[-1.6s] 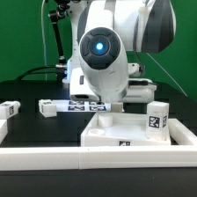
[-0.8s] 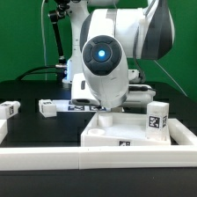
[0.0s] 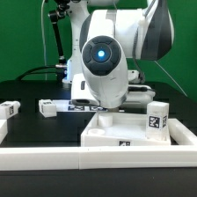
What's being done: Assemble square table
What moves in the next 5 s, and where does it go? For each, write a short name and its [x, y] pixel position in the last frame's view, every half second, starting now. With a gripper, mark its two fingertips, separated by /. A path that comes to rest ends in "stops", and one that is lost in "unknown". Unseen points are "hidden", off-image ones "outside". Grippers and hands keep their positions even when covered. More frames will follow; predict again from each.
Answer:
white table leg: [113, 108] [107, 101] [102, 95] [96, 87] [93, 89] [90, 90] [81, 90] [82, 91] [90, 93] [94, 96] [94, 97]
gripper: [108, 108]/[119, 108] [99, 97]/[111, 96] [96, 93]/[107, 92] [88, 87]/[101, 86] [86, 85]/[99, 84] [83, 81]/[97, 80] [73, 79]/[87, 80] [77, 80]/[92, 81] [81, 81]/[96, 82] [86, 83]/[102, 84] [86, 84]/[103, 85]

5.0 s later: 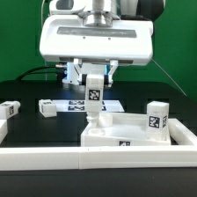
white table leg: [94, 97] [97, 103] [99, 109] [98, 113] [97, 115] [96, 115] [95, 115] stops
gripper: [86, 84]/[103, 85] [94, 94]/[110, 95] [92, 98]/[108, 98] [91, 102]/[106, 103] [89, 103]/[105, 105] [85, 104]/[109, 106] [79, 103]/[114, 107] [74, 93]/[110, 96] [80, 100]/[115, 100] [81, 102]/[117, 100] [74, 102]/[110, 100]

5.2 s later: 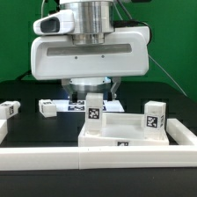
white table leg: [94, 115] [93, 115] [95, 115] [102, 115] [107, 116] [110, 116] [111, 116] [111, 116] [111, 116] [111, 116] [109, 116]
white square tabletop: [124, 132] [124, 132] [126, 132] [129, 131] [130, 130] [130, 129] stops
white table leg: [155, 121] [155, 121] [157, 121] [162, 119] [164, 117] [165, 116] [165, 115] [165, 115] [165, 115] [165, 115] [163, 116]
gripper: [74, 102]/[109, 101] [84, 102]/[100, 101] [87, 102]/[101, 102] [96, 102]/[106, 104] [105, 101]/[110, 105] [109, 101]/[112, 105] [103, 100]/[119, 106] [96, 103]/[126, 106] [93, 105]/[127, 105] [92, 105]/[127, 104] [94, 105]/[120, 104]

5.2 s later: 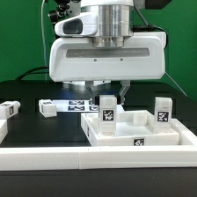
white table leg: [108, 116] [107, 116] [109, 116] [112, 117] [114, 117] [115, 118] [115, 118] [115, 118] [116, 118] [117, 118] [118, 118]
white square tabletop: [128, 130] [128, 130] [128, 129] [126, 128] [124, 128] [123, 128] [123, 128] [123, 128] [122, 128] stops
white table leg: [163, 116] [163, 116] [163, 115] [163, 114] [161, 112] [160, 112] [160, 112] [160, 112] [160, 112] stops
gripper: [99, 105]/[115, 104] [99, 104]/[115, 104] [101, 104]/[116, 105] [108, 104]/[118, 107] [115, 105]/[119, 107] [116, 104]/[123, 108] [108, 105]/[131, 108] [105, 105]/[136, 107] [103, 106]/[139, 107] [101, 106]/[136, 106] [110, 106]/[126, 106]

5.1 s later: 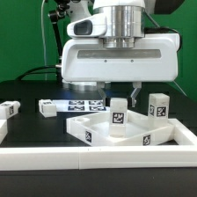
white table leg: [118, 118] [124, 118] [130, 118] [134, 118] [135, 118] stops
white square tabletop: [120, 128] [118, 128] [116, 128] [115, 128] stops
white table leg: [159, 111] [156, 109] [154, 107] [152, 106] stops
gripper: [110, 106]/[126, 106] [117, 106]/[131, 107] [128, 106]/[138, 108] [134, 106]/[140, 108] [132, 105]/[144, 109] [125, 107]/[151, 109] [120, 109]/[153, 110] [117, 110]/[152, 110] [117, 110]/[153, 109] [127, 110]/[143, 109] [127, 110]/[143, 110]

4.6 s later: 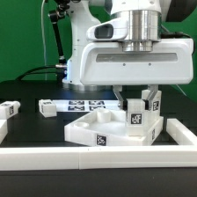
white table leg: [136, 118] [136, 118] [139, 118] [147, 118] [151, 117] [152, 117] stops
white square tabletop: [115, 128] [115, 128] [117, 128] [123, 128] [124, 128] stops
white table leg: [151, 106] [151, 105] [152, 105] [157, 104] [157, 104] stops
gripper: [127, 110]/[143, 109] [127, 110]/[143, 110] [131, 109]/[145, 110] [141, 109]/[149, 110] [151, 108]/[153, 110] [152, 108]/[153, 110] [145, 107]/[157, 111] [144, 107]/[169, 109] [140, 107]/[174, 108] [138, 107]/[174, 107] [147, 108]/[164, 108]

